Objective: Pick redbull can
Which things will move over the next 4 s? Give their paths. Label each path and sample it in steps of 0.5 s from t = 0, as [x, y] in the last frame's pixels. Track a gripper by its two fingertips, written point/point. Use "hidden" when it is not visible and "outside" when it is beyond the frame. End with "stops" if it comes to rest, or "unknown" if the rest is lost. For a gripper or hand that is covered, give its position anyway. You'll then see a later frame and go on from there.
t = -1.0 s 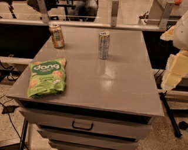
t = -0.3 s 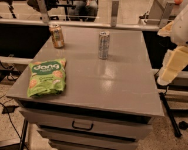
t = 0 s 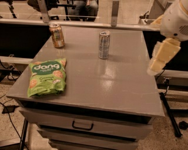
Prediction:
robot gripper: [151, 73]/[150, 27] [135, 59]/[137, 16] [123, 48]/[130, 8] [114, 42]/[124, 6] [104, 39]/[117, 10] [100, 44]/[111, 22] [98, 46]/[106, 29] [97, 46]/[103, 35] [99, 43]/[103, 34]

